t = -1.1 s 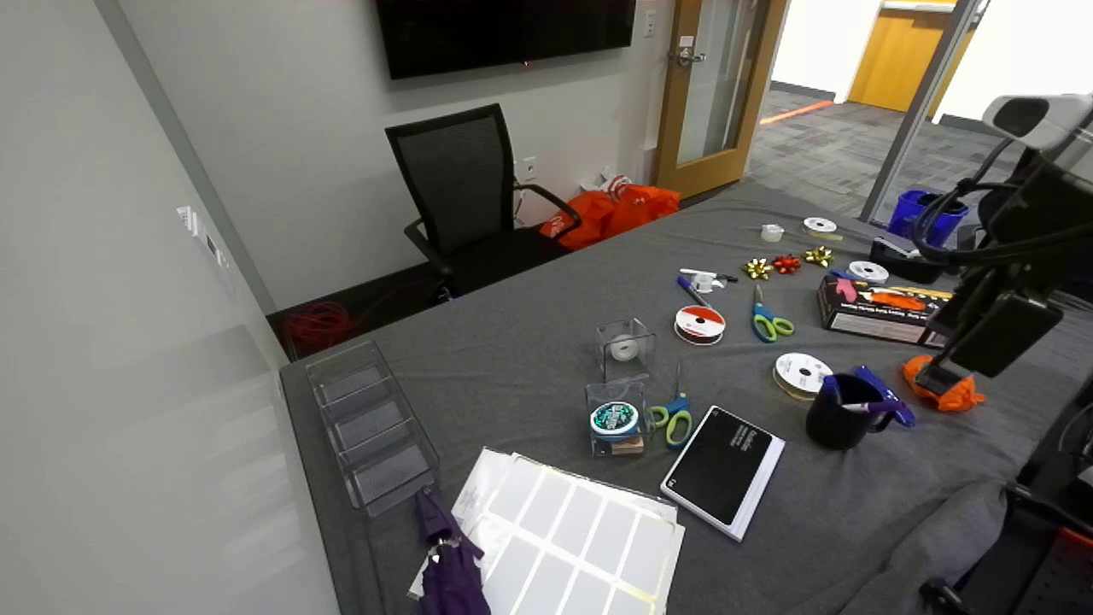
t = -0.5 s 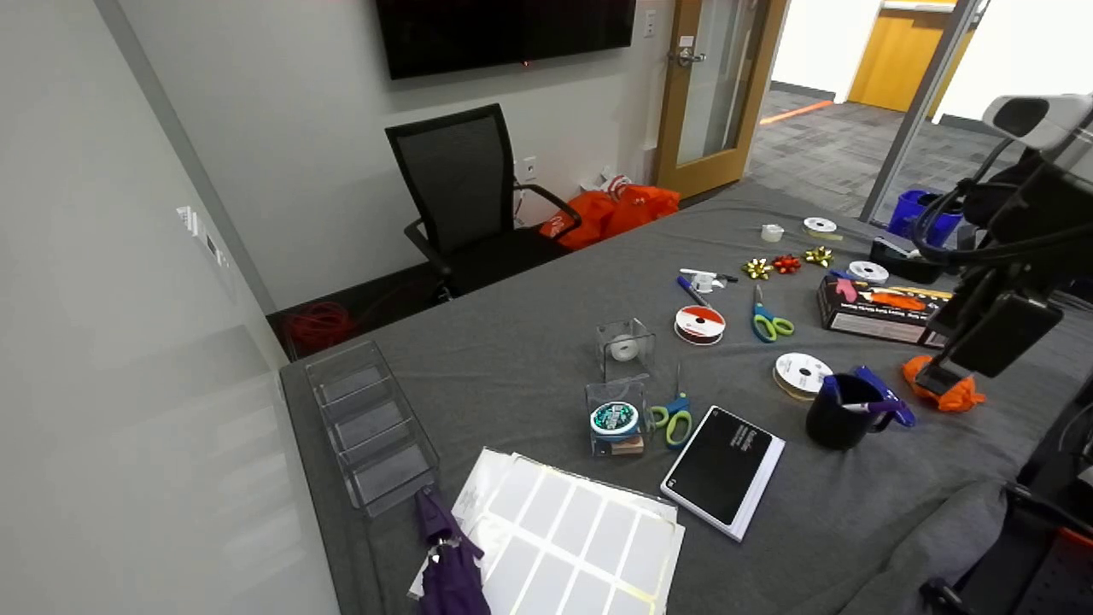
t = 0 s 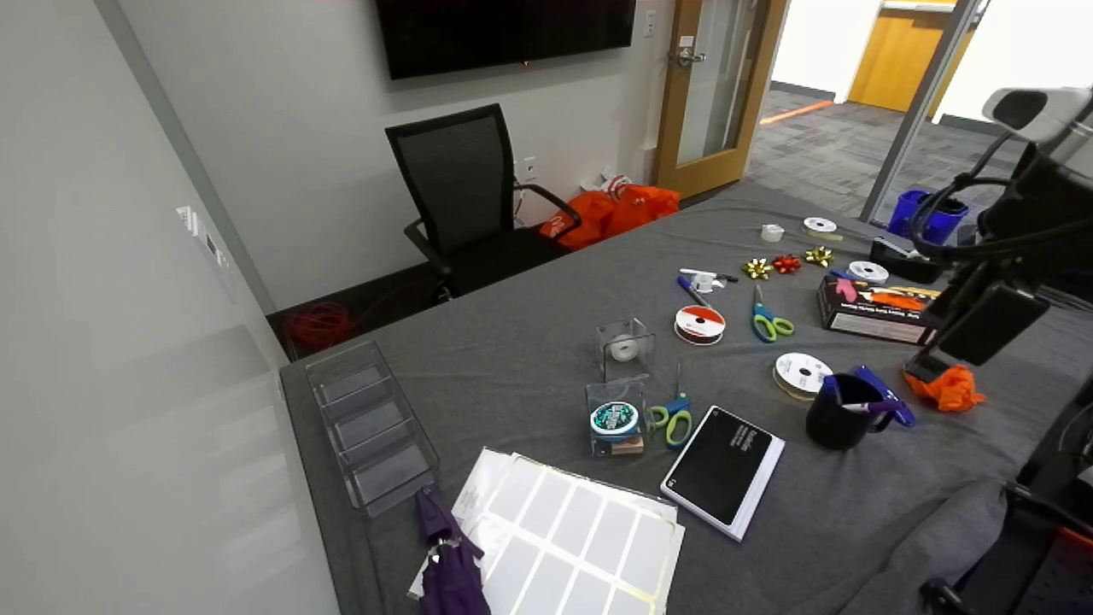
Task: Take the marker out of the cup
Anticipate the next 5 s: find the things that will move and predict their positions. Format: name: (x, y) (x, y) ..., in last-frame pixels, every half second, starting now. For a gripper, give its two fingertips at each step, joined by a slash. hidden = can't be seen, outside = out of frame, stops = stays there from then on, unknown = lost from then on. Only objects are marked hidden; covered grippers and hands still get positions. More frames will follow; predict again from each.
gripper: (928, 316)/(917, 366) (922, 310)/(908, 358) (927, 298)/(910, 346) (907, 269)/(876, 312) (893, 301)/(855, 341) (886, 337)/(849, 376) (870, 355)/(831, 392) (855, 345)/(811, 377) (851, 347)/(809, 381) (853, 353)/(813, 389) (859, 348)/(821, 385)

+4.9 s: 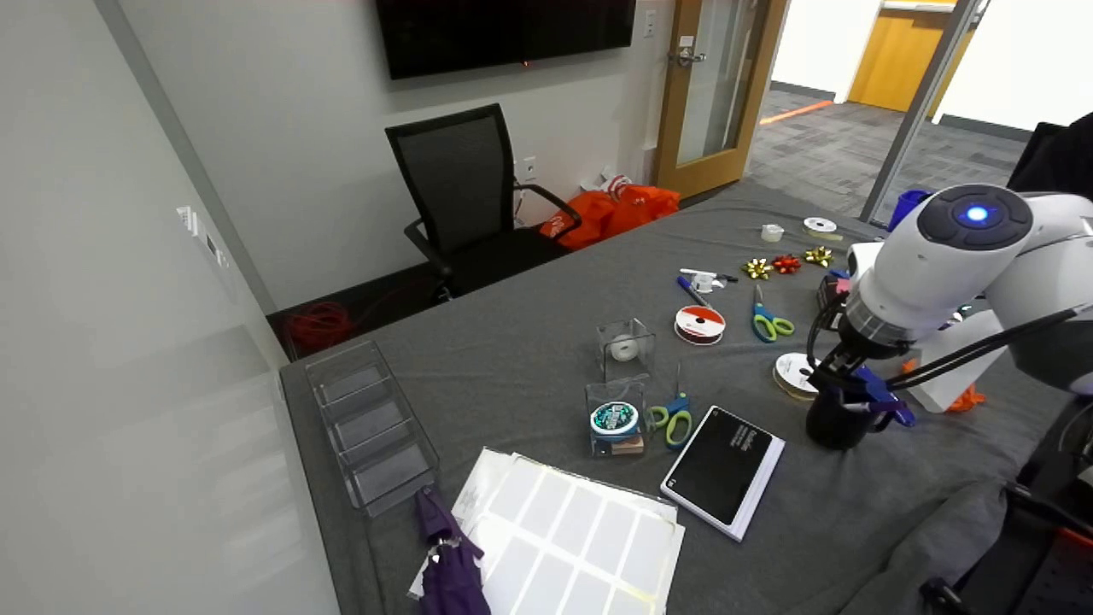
blue-capped marker: (839, 403) (839, 403) (839, 403) (839, 401) (841, 405) (846, 415) (874, 400) (898, 376) (837, 331) (723, 266) (674, 222)
black mug: (844, 412) (844, 412) (844, 412) (844, 410) (844, 418) (845, 436) (850, 474) stops
purple-capped marker: (862, 407) (862, 407) (862, 407) (862, 406) (856, 423) (844, 458) (825, 500) (818, 506) stops
gripper: (857, 348)/(819, 385) (863, 349)/(825, 385) (867, 354)/(830, 390) (851, 366)/(832, 384) (840, 369)/(831, 375) (841, 389)/(831, 395) (873, 371)/(864, 378) (902, 338)/(892, 345) (859, 288)/(850, 292) (719, 223)/(709, 225) (696, 173)/(687, 174)

